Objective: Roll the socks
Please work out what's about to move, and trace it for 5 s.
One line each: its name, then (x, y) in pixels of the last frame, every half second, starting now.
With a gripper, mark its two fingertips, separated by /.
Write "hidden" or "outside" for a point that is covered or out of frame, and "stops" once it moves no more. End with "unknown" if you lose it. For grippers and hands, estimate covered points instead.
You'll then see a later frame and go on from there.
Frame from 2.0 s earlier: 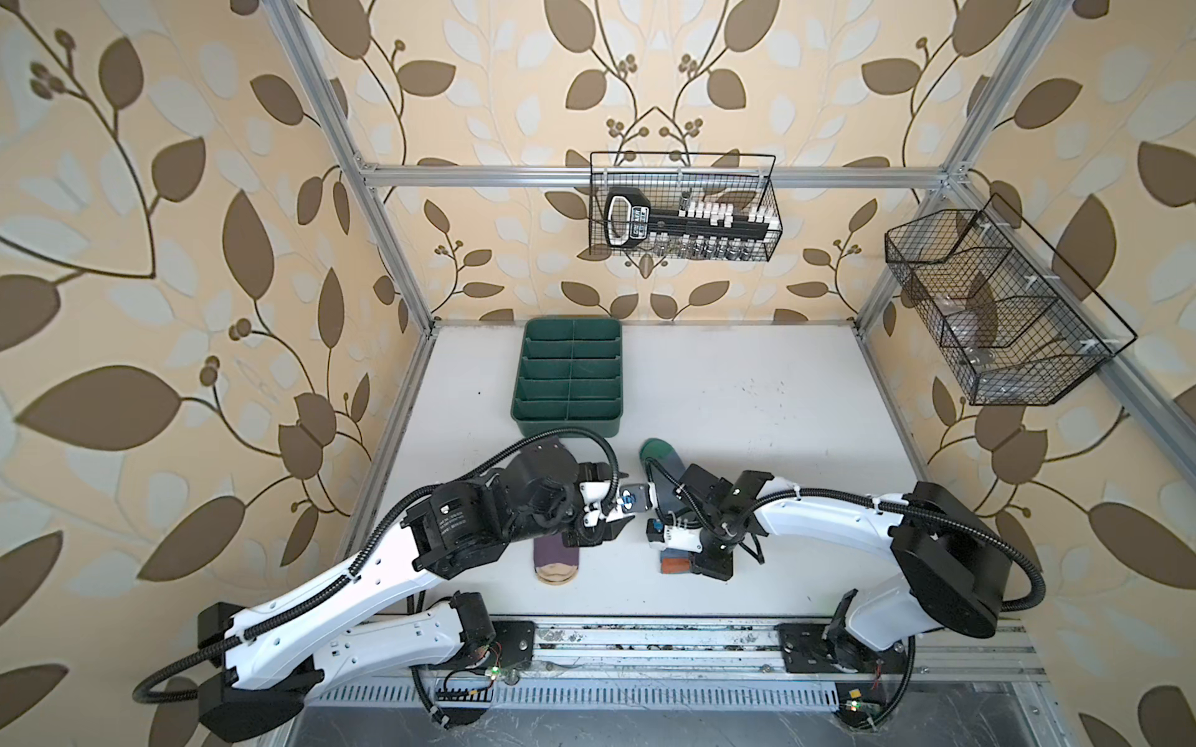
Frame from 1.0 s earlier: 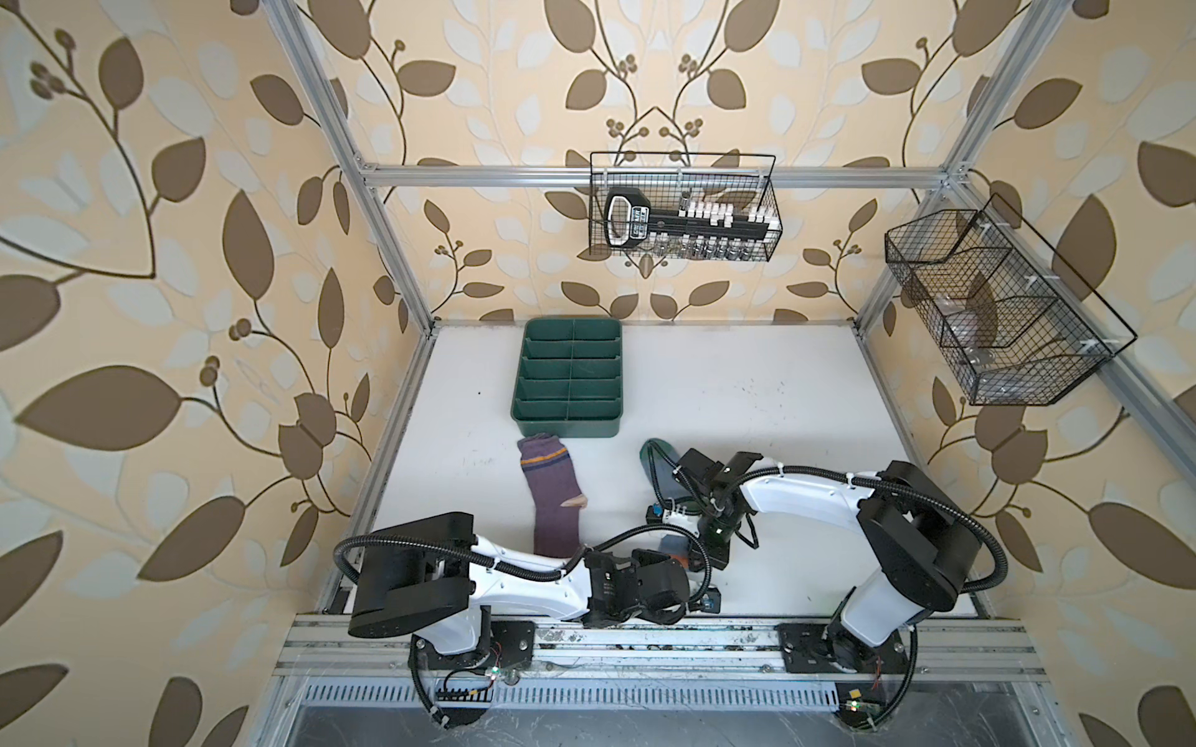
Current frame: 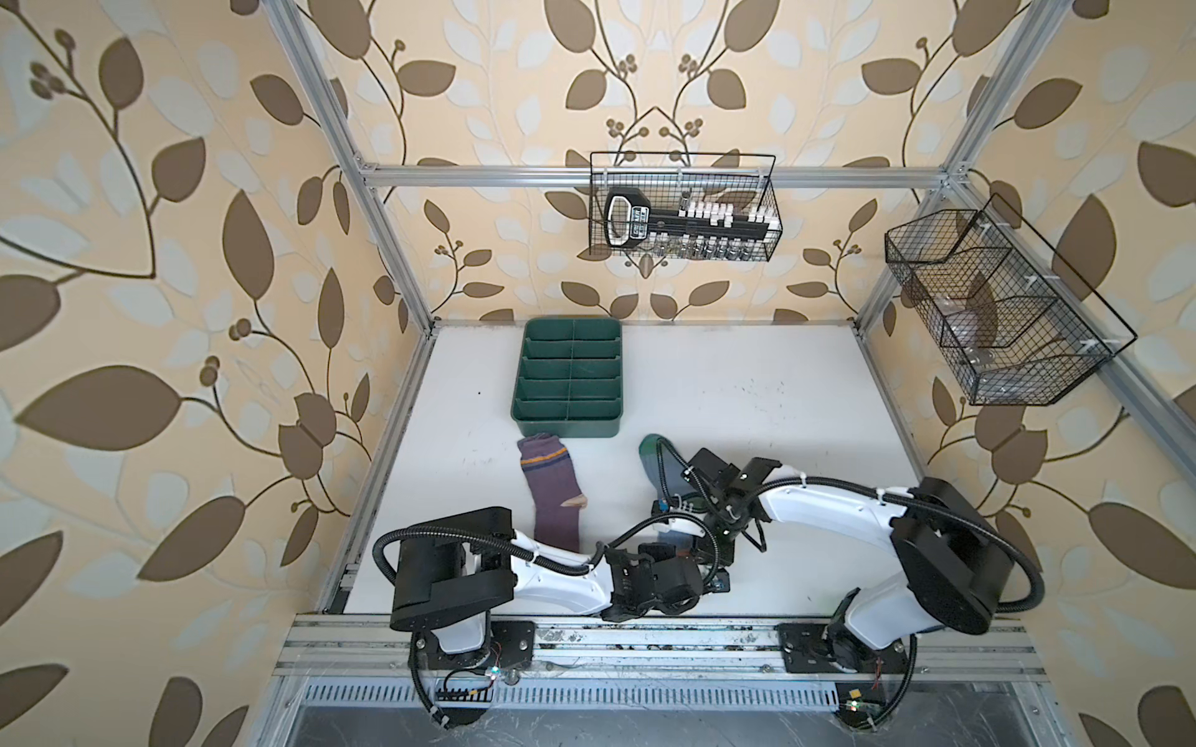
robot's left gripper: (675, 560)/(676, 562) (670, 561)/(670, 564) (678, 565)/(679, 567) (680, 565)/(681, 567) (680, 565)/(681, 567) (676, 559)/(678, 563) (641, 506)/(649, 519) (608, 496)/(616, 523) (654, 554)/(650, 581) (672, 552)/(671, 572) (677, 559)/(677, 561)
robot's right gripper: (694, 566)/(696, 548) (732, 461)/(754, 437) (749, 486)/(766, 458) (711, 586)/(703, 557) (698, 565)/(694, 543) (694, 564)/(693, 562) (698, 575)/(698, 572) (697, 571)/(697, 569) (693, 565)/(693, 563) (693, 565)/(693, 563) (695, 557)/(695, 547)

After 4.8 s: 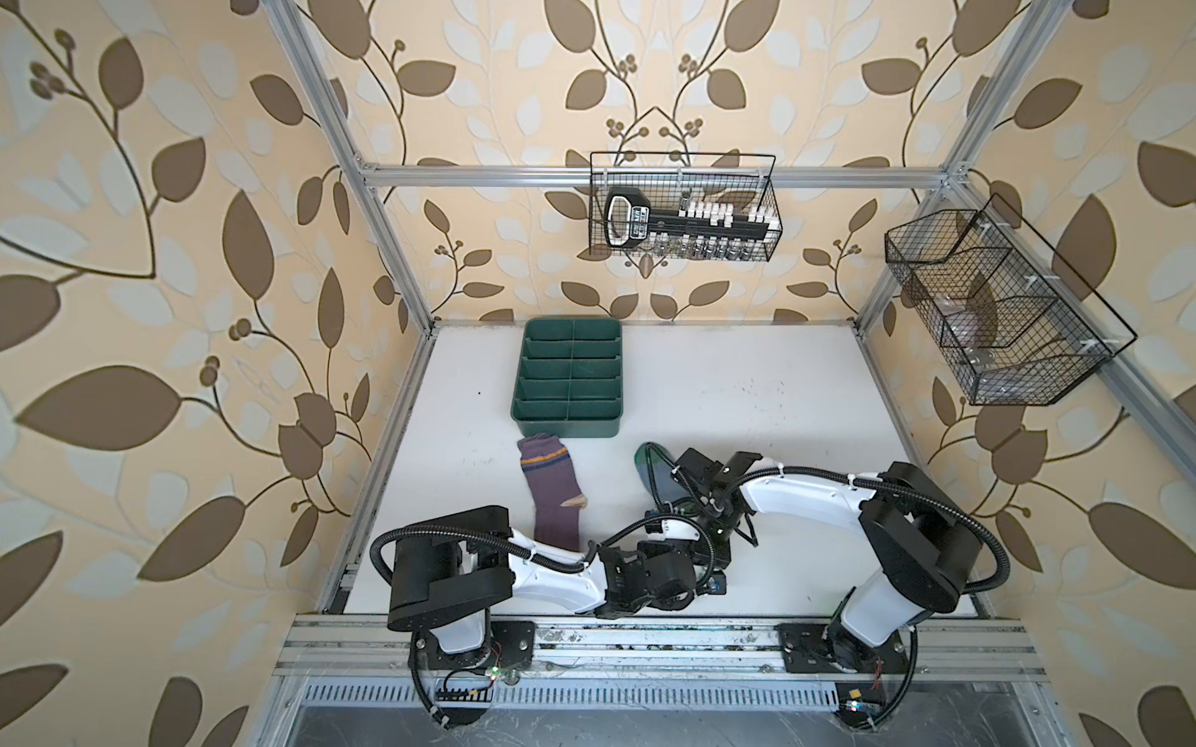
blue sock with green toe: (671, 510) (669, 506) (671, 509) (673, 510) (671, 509) (670, 514) (670, 522) (671, 525) (671, 524) (670, 521) (673, 534)
robot's left gripper: (675, 556)/(676, 564) (677, 561)/(678, 563) (683, 562)/(684, 564) (684, 560)/(684, 561) (684, 560)/(684, 561) (659, 531)/(666, 543) (583, 466)/(600, 499) (640, 548)/(635, 583) (663, 560)/(660, 585) (674, 566)/(674, 571) (679, 601)/(679, 606)
robot's right gripper: (693, 565)/(693, 563) (709, 505)/(715, 488) (762, 436)/(780, 421) (705, 571)/(702, 544) (694, 557)/(692, 542) (693, 562)/(693, 559) (694, 579)/(694, 576) (688, 577)/(688, 575) (688, 577)/(688, 575) (689, 569)/(690, 564) (744, 433)/(765, 411)

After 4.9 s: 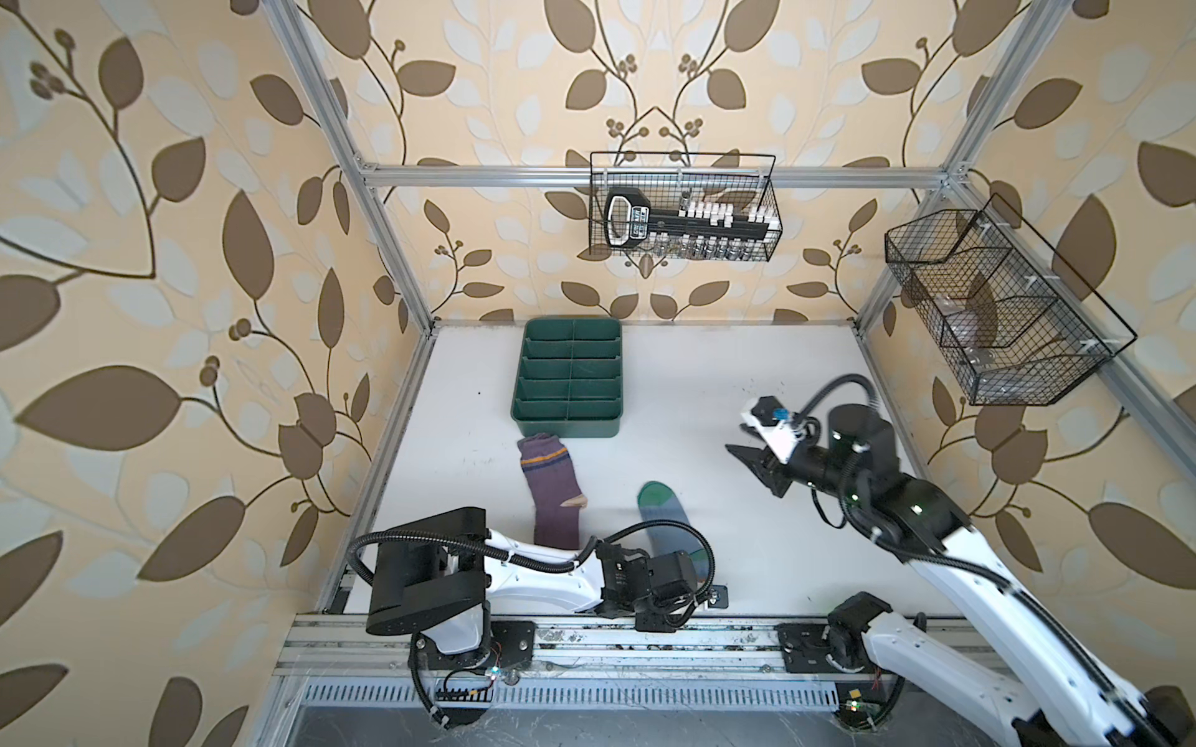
blue sock with green toe: (673, 534) (675, 535) (676, 536) (676, 534) (675, 531) (669, 515) (666, 511) (665, 510) (665, 502) stops
robot's left gripper: (677, 600)/(677, 605) (678, 591)/(679, 596) (672, 566)/(673, 569) (671, 557)/(673, 560) (664, 548)/(668, 556) (604, 426)/(627, 455) (596, 477)/(609, 512) (625, 526)/(625, 560) (641, 533)/(641, 560) (647, 523)/(648, 551) (654, 519)/(655, 548)
robot's right gripper: (727, 447)/(740, 429) (785, 448)/(804, 430) (716, 576)/(713, 548) (694, 565)/(692, 538) (684, 557)/(684, 554) (681, 560)/(680, 557) (665, 557)/(665, 554) (664, 554)/(664, 551) (668, 544)/(669, 542) stops

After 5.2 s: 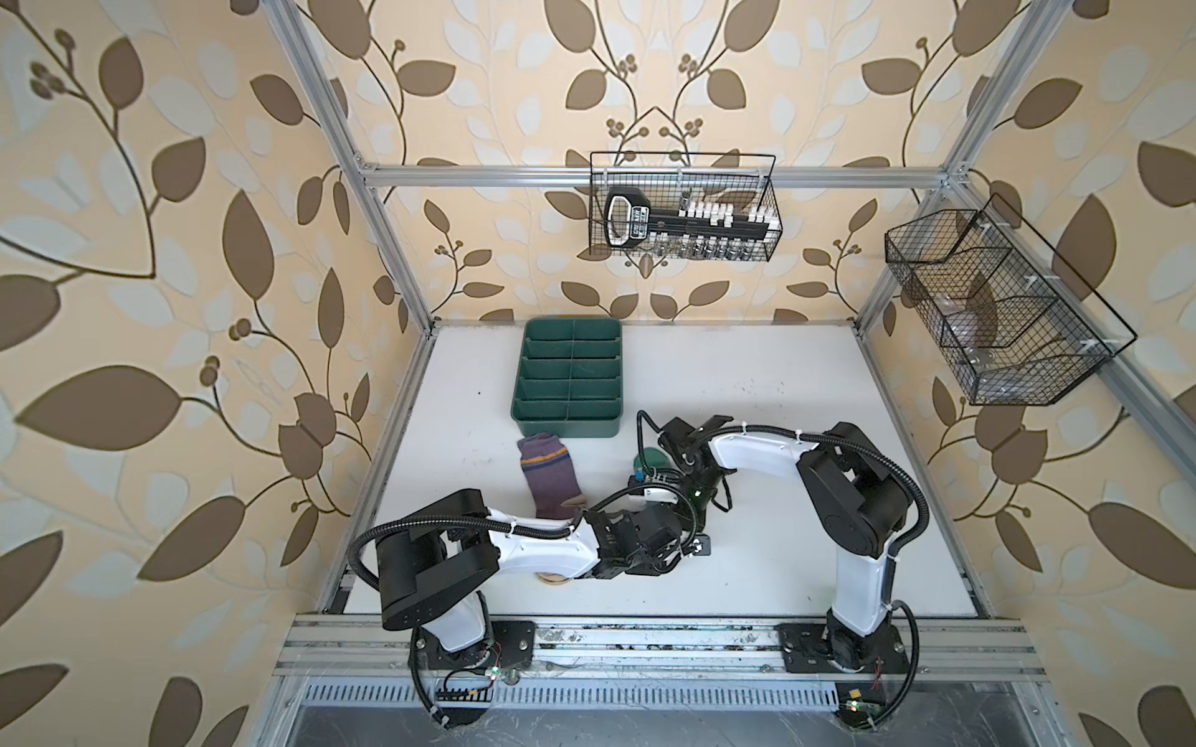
blue sock with green toe: (665, 499) (665, 497) (665, 502) (662, 502) (662, 505) (662, 508) (660, 509) (658, 507) (659, 506) (674, 508) (690, 509)
robot's left gripper: (658, 523)/(659, 546) (664, 533)/(665, 540) (664, 531)/(666, 537) (658, 527)/(660, 531) (659, 528)/(661, 531) (654, 524)/(662, 533) (620, 440)/(636, 467) (624, 500)/(627, 541) (653, 527)/(651, 560) (646, 525)/(646, 537) (672, 531)/(672, 538)
robot's right gripper: (668, 544)/(668, 542) (673, 536)/(676, 520) (768, 425)/(787, 417) (709, 519)/(718, 497) (678, 544)/(676, 523) (673, 529)/(673, 524) (686, 550)/(686, 546) (676, 546)/(676, 543) (669, 539)/(669, 537) (666, 534)/(665, 532) (698, 514)/(700, 502)

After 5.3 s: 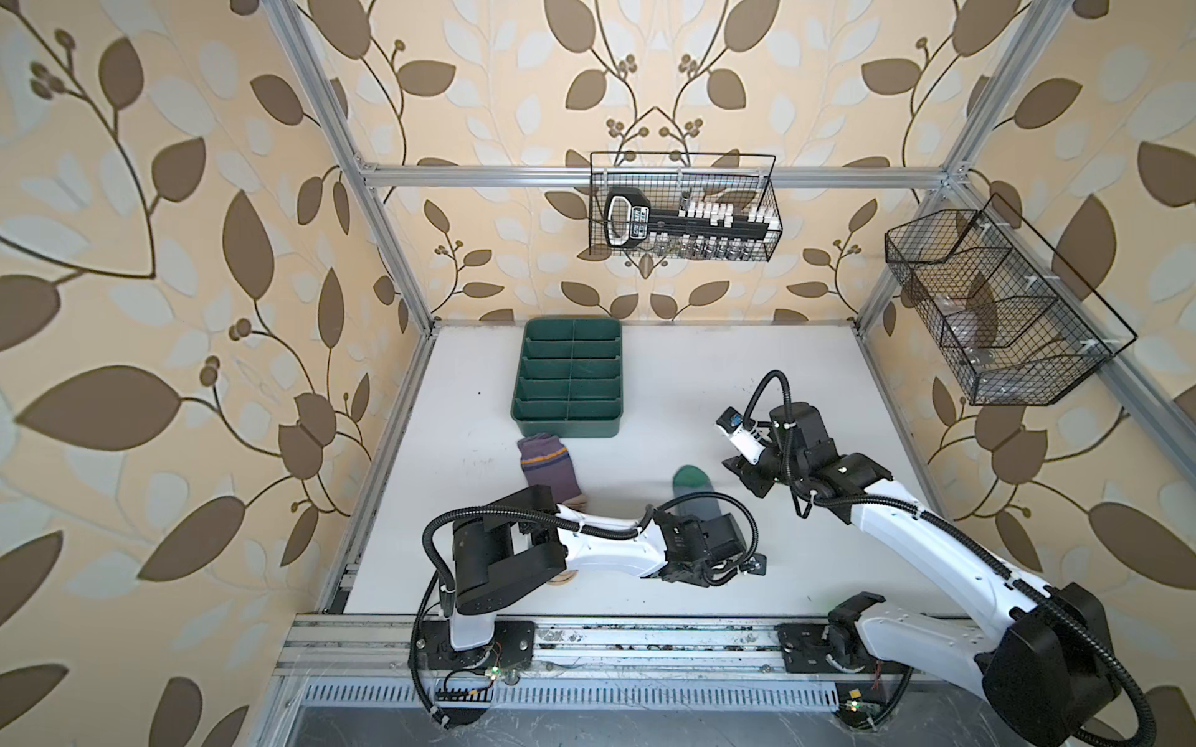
blue sock with green toe: (699, 510) (699, 510) (699, 510) (700, 514) (700, 517) (698, 515) (693, 515) (684, 528) (682, 532) (682, 527) (682, 522)
robot's left gripper: (704, 544)/(703, 551) (706, 546)/(705, 553) (697, 543)/(697, 550) (699, 537)/(700, 543) (693, 533)/(695, 537) (691, 530)/(694, 535) (680, 525)/(684, 535) (628, 418)/(643, 447) (594, 421)/(605, 462) (658, 529)/(650, 566) (668, 529)/(668, 547)
robot's right gripper: (724, 464)/(736, 449) (702, 499)/(710, 486) (712, 482)/(723, 471) (732, 409)/(751, 393) (724, 542)/(726, 514) (709, 546)/(705, 521) (699, 537)/(698, 531) (693, 555)/(692, 550) (690, 550)/(689, 545) (684, 540)/(683, 536) (683, 538)/(682, 534)

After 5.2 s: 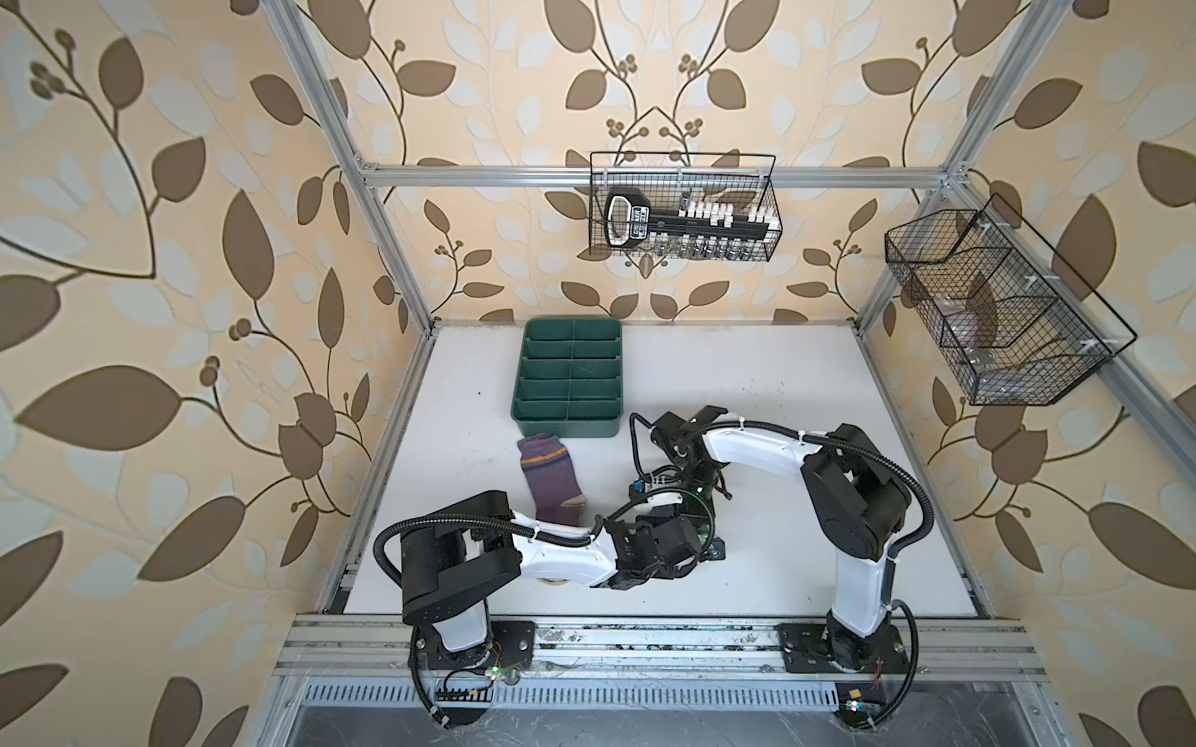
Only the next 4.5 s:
robot's left gripper: (668, 532)/(668, 534) (674, 525)/(675, 529) (675, 519)/(676, 522) (672, 513)/(674, 515) (671, 511)/(673, 513) (654, 484)/(662, 497) (581, 403)/(618, 442) (621, 458)/(642, 514) (660, 514)/(662, 560) (674, 524)/(676, 539)
robot's right gripper: (684, 534)/(684, 529) (714, 467)/(720, 454) (738, 456)/(750, 436) (697, 531)/(694, 506) (685, 511)/(684, 504) (698, 523)/(697, 515) (704, 542)/(702, 534) (693, 539)/(693, 532) stops

